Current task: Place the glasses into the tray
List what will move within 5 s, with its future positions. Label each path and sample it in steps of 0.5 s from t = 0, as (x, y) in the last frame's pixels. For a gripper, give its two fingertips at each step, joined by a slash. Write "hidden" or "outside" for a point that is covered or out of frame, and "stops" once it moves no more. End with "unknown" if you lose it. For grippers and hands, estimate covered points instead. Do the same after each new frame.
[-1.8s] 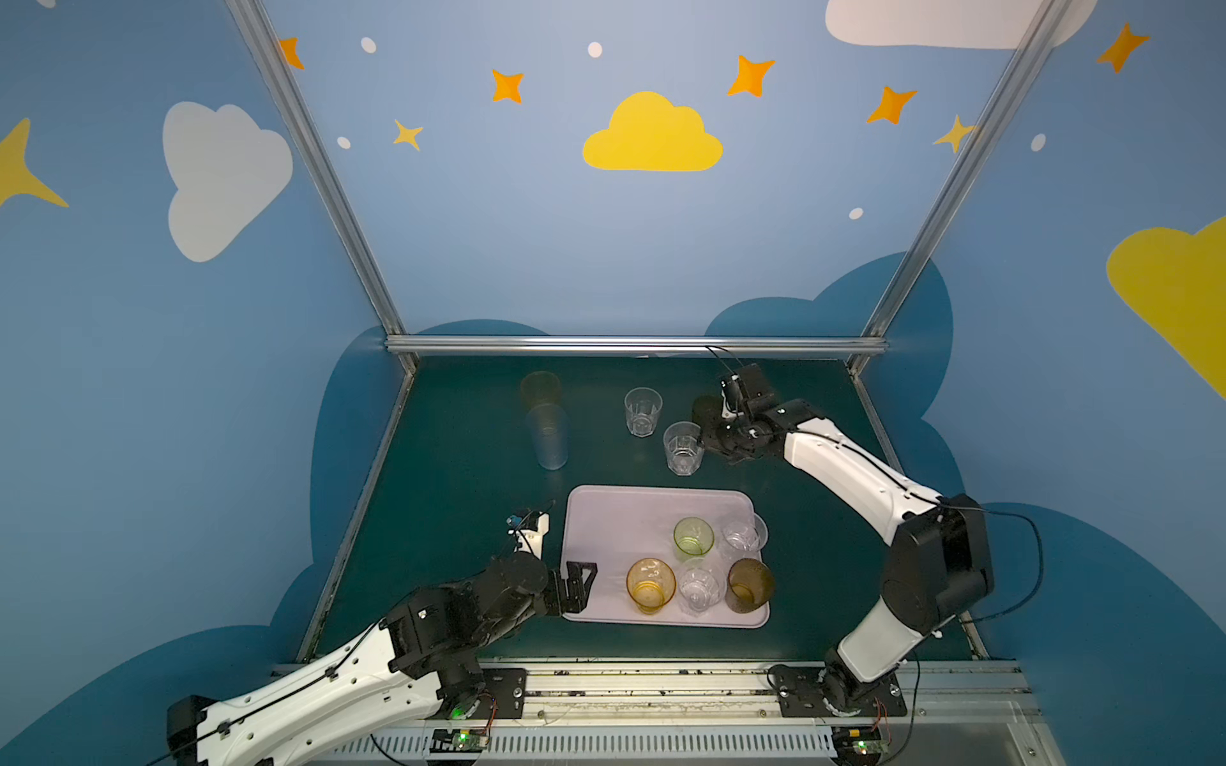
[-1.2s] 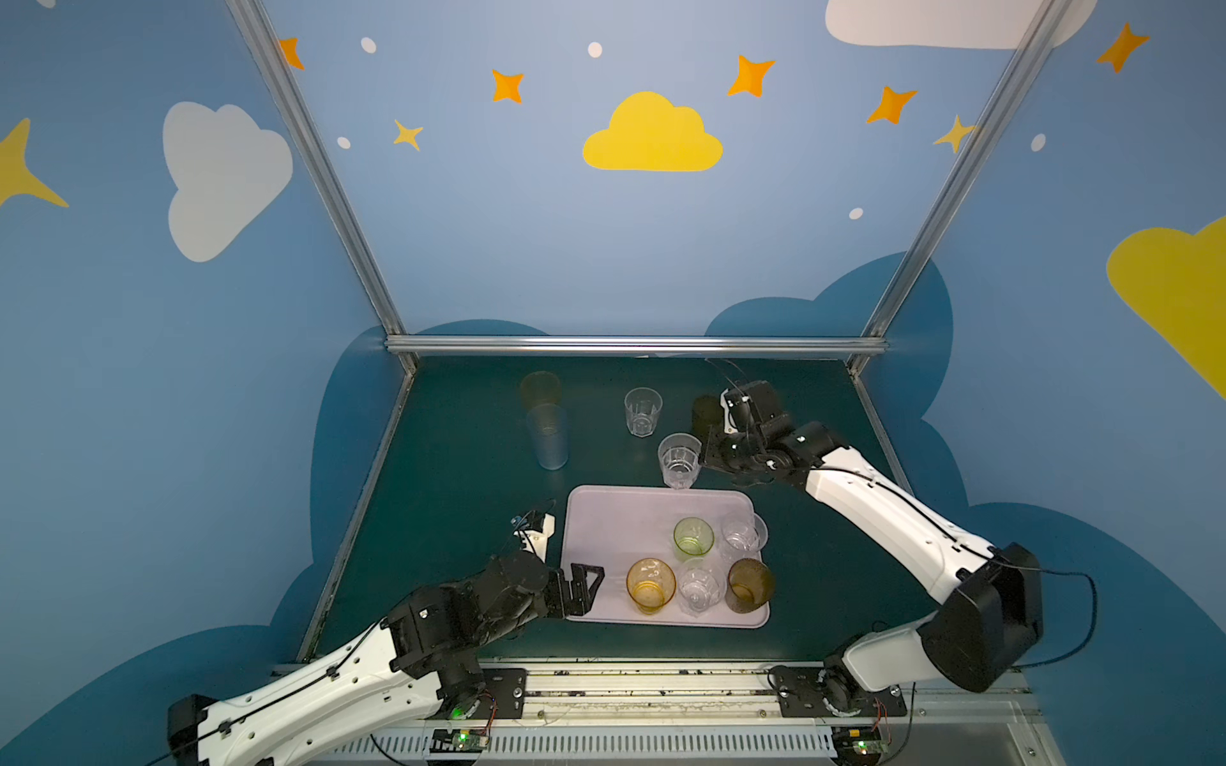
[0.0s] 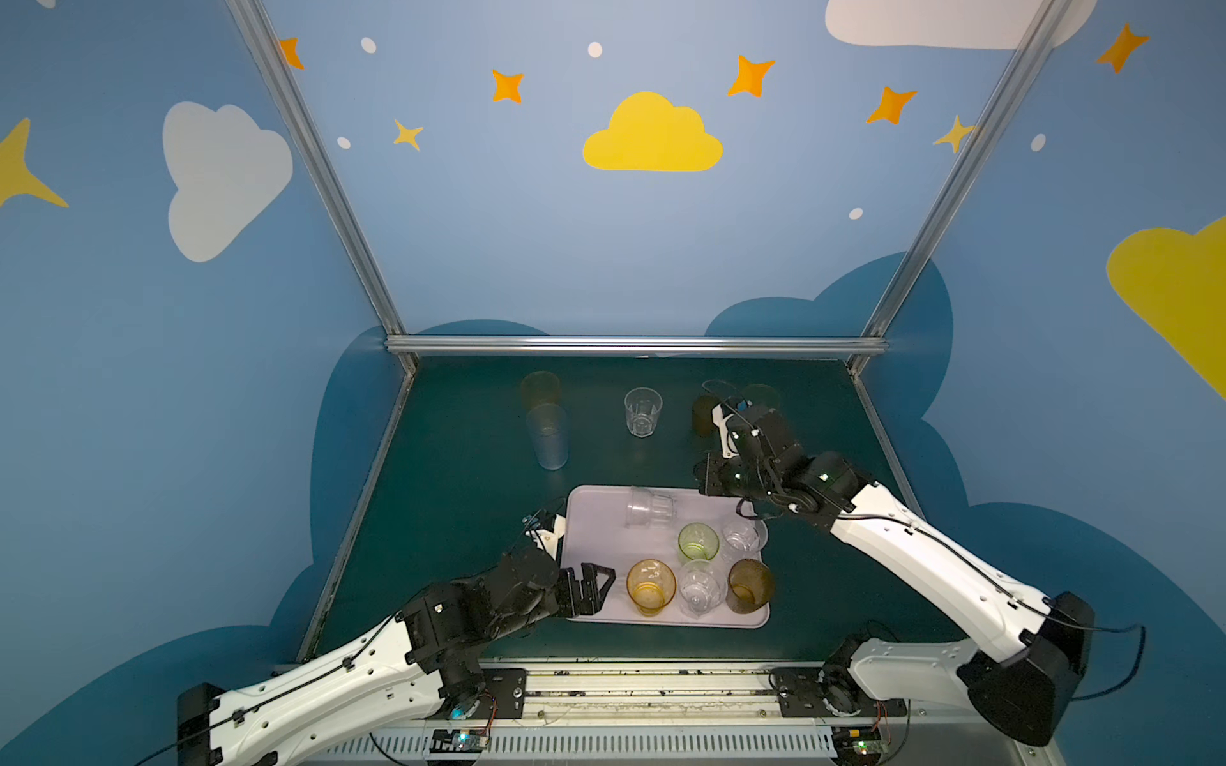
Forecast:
clear faceted glass: (651, 507) (653, 530) (653, 538) (653, 538) (654, 540) (655, 540) (656, 540) (659, 535) (662, 527) stops
left gripper: (617, 571)/(598, 613) (613, 567)/(598, 609) (598, 561)/(582, 607) (583, 567)/(566, 613) (572, 569)/(554, 615) (568, 571)/(549, 617) (565, 570)/(547, 617) (561, 569)/(544, 616) stops
right gripper: (699, 465)/(701, 492) (657, 484)/(657, 515) (621, 494)/(630, 525) (620, 516)/(646, 530) (620, 530)/(649, 528) (623, 538)/(655, 527) (627, 536)/(661, 524) (630, 533)/(662, 521) stops

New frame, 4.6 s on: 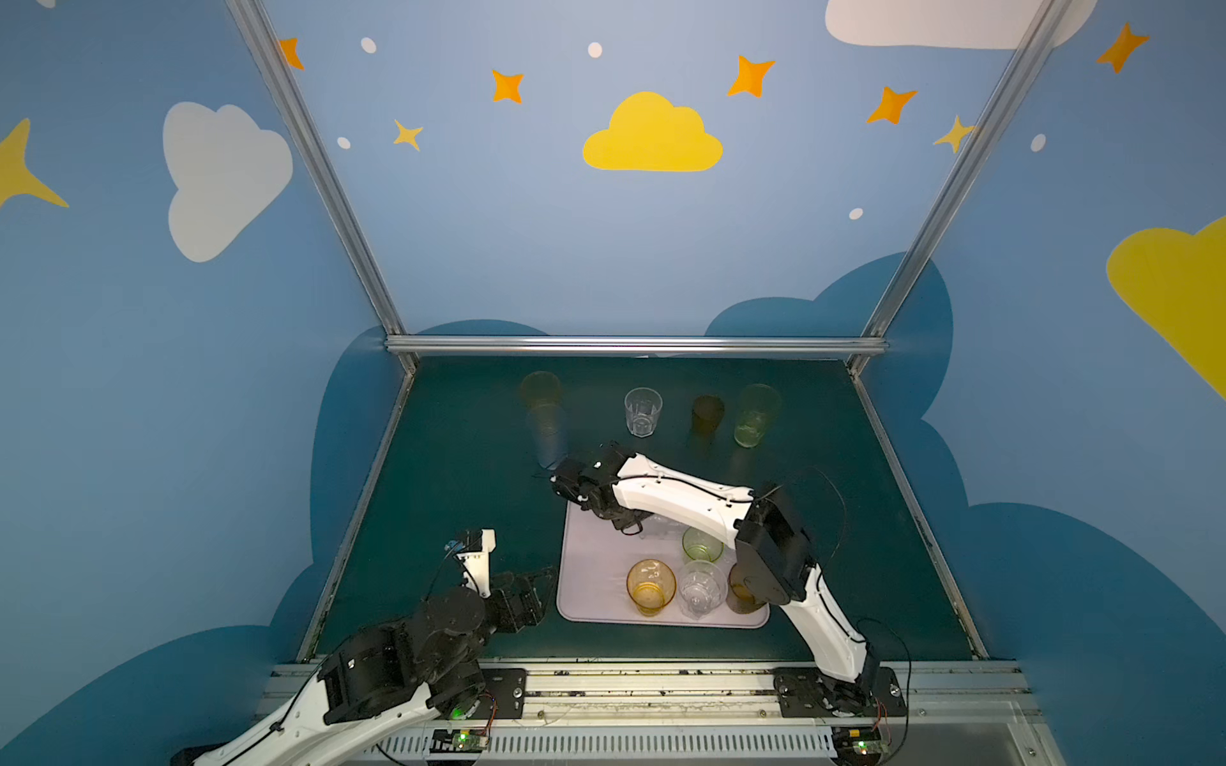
right gripper: (628, 530)/(655, 517) (630, 528)/(656, 514) (632, 525)/(656, 512) (634, 523)/(657, 509) (636, 516)/(659, 503) (639, 521)/(662, 508) (642, 525)/(662, 512) (644, 525)/(661, 513) (648, 523)/(661, 512) (648, 516)/(660, 506) (644, 510)/(655, 502)

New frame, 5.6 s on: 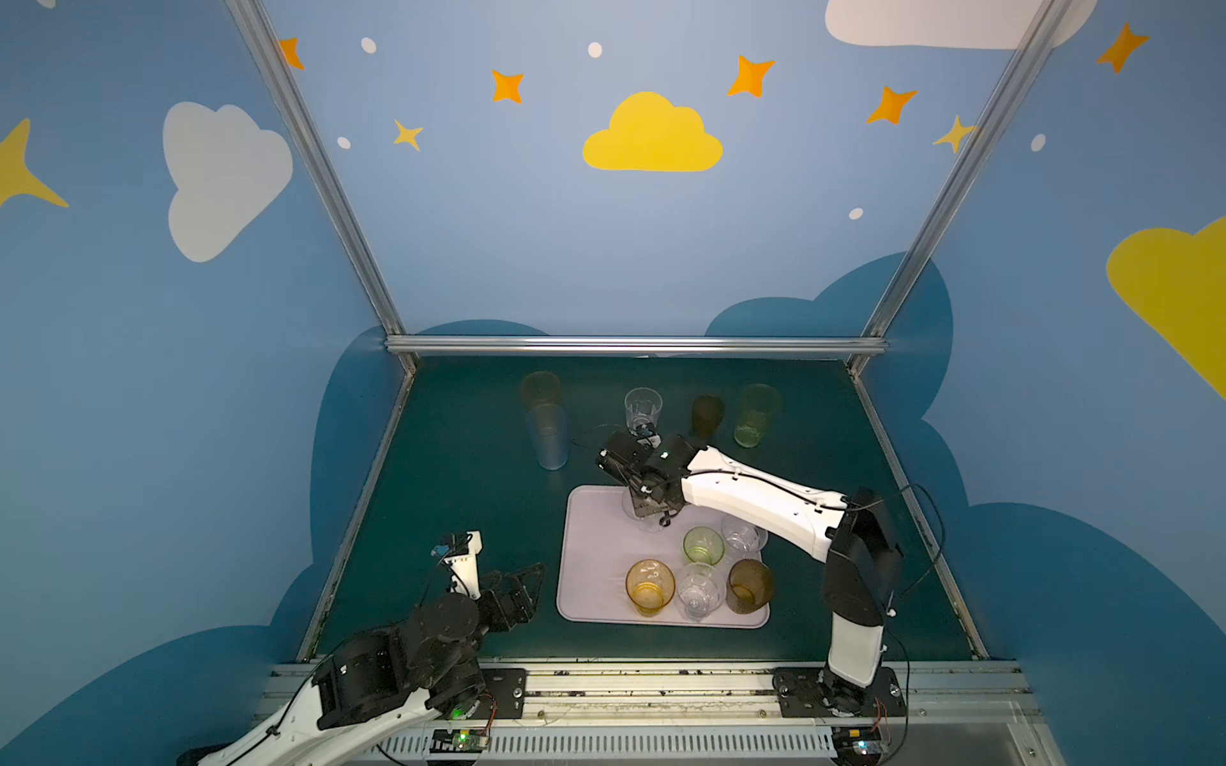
clear faceted glass: (649, 504) (651, 525) (650, 532) (650, 536) (651, 539) stops
left gripper: (544, 565)/(533, 611) (546, 563)/(536, 609) (549, 562)/(541, 608) (550, 561)/(542, 607) (550, 560)/(542, 606) (550, 559)/(542, 605) (564, 550)/(557, 596) (589, 513)/(588, 553) (626, 459)/(630, 492) (631, 422)/(635, 452) (636, 397)/(637, 424)
right gripper: (651, 506)/(663, 504) (659, 529)/(669, 525) (659, 537)/(669, 532) (659, 542)/(669, 536) (660, 547)/(670, 539) (655, 548)/(672, 540) (666, 525)/(674, 545) (692, 517)/(699, 552) (708, 530)/(725, 564) (712, 537)/(732, 572) (711, 544)/(734, 580)

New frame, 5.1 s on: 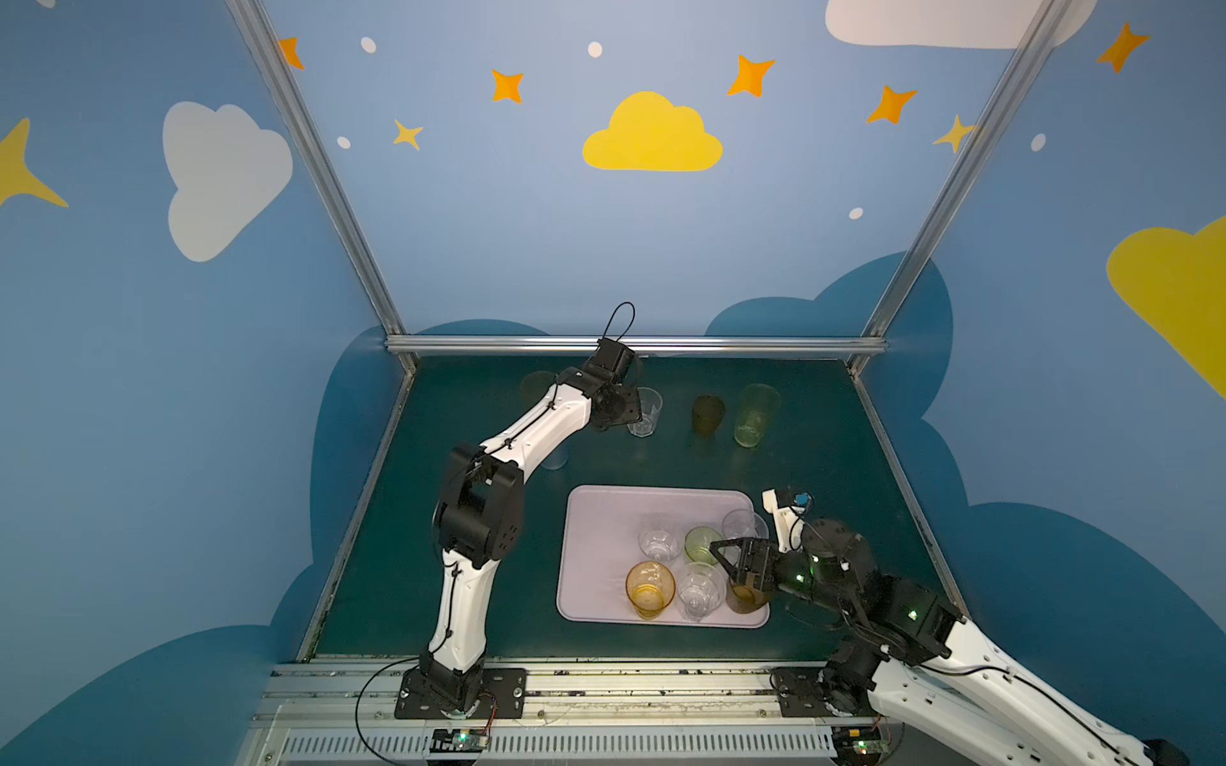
clear faceted glass: (644, 412) (644, 412) (642, 412) (640, 412) (643, 413) (645, 415) (646, 421) (629, 449) (612, 482) (597, 513) (582, 545)
left gripper: (638, 393)/(638, 419) (638, 391)/(636, 413) (638, 394)/(633, 410) (638, 397)/(630, 408) (638, 398)/(631, 411) (638, 400)/(632, 413) (637, 407)/(630, 422) (619, 440)/(611, 455) (601, 475)/(593, 490) (587, 507)/(578, 521) (573, 539)/(563, 552)

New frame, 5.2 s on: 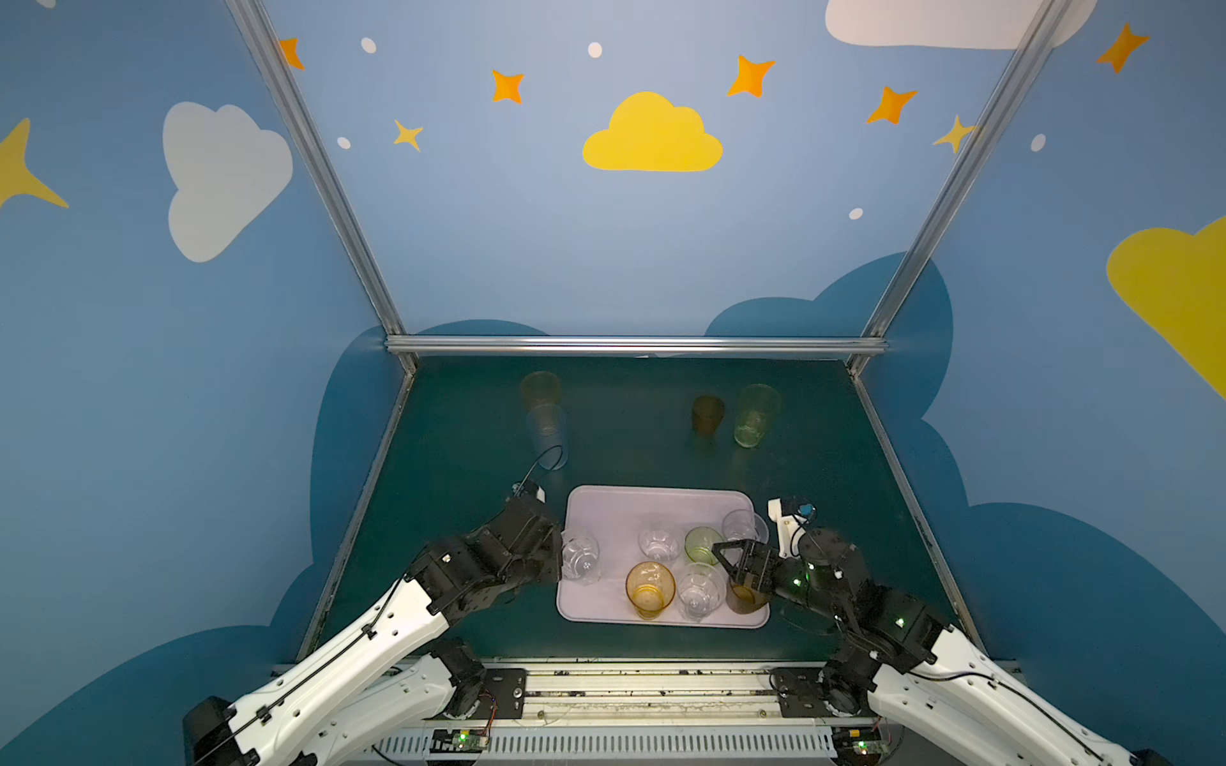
clear faceted glass: (577, 557) (584, 570) (589, 581) (596, 588) stops
left gripper: (567, 552)/(557, 565) (575, 565)/(566, 579) (581, 574)/(571, 588) (587, 579)/(577, 593) (592, 579)/(583, 595) (598, 576)/(591, 596) (605, 566)/(601, 599) (605, 564)/(601, 599) (601, 563)/(597, 599) stops
right gripper: (713, 548)/(736, 582) (710, 545)/(733, 579) (708, 544)/(732, 578) (708, 544)/(733, 578) (710, 544)/(734, 578) (711, 544)/(734, 578) (710, 544)/(733, 578) (708, 546)/(731, 578) (707, 543)/(730, 576) (706, 521)/(726, 554) (704, 474)/(715, 506)

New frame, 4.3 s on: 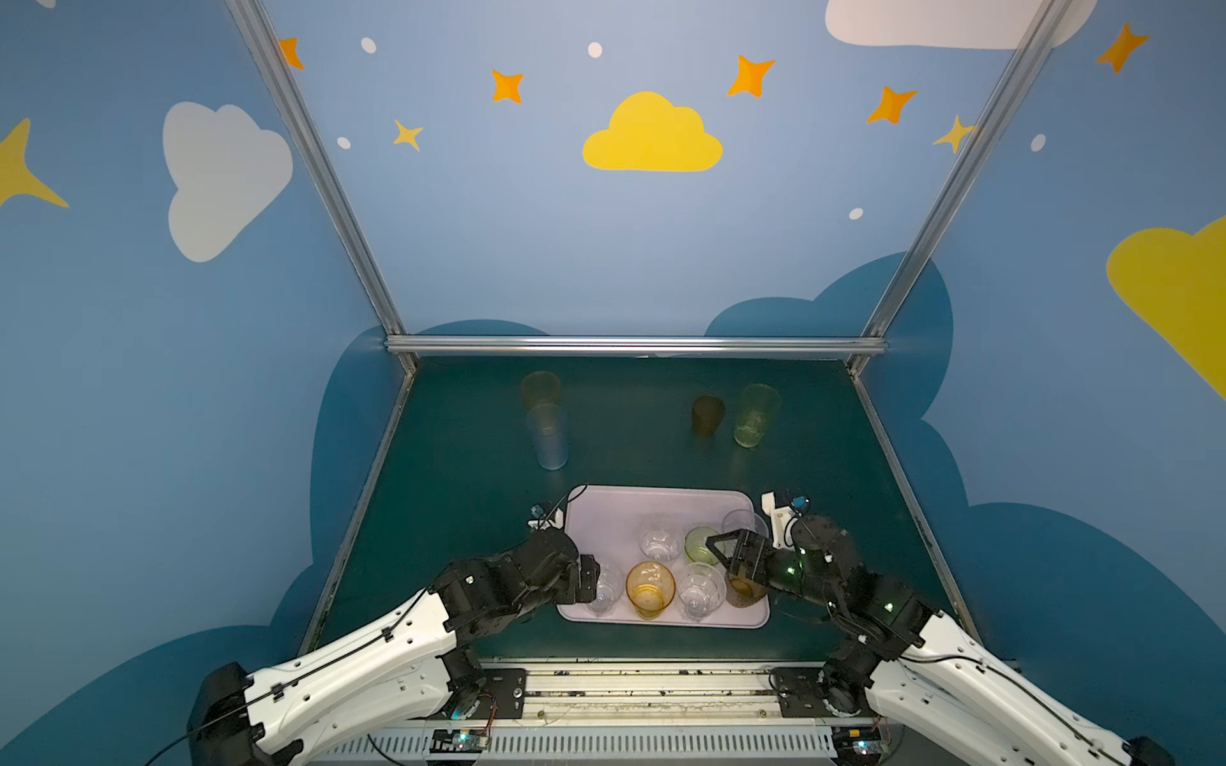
right gripper: (707, 540)/(730, 573) (705, 493)/(719, 525) (702, 446)/(709, 477) (697, 416)/(701, 446) (697, 404)/(699, 432) (688, 399)/(692, 426) (684, 399)/(689, 425) stops

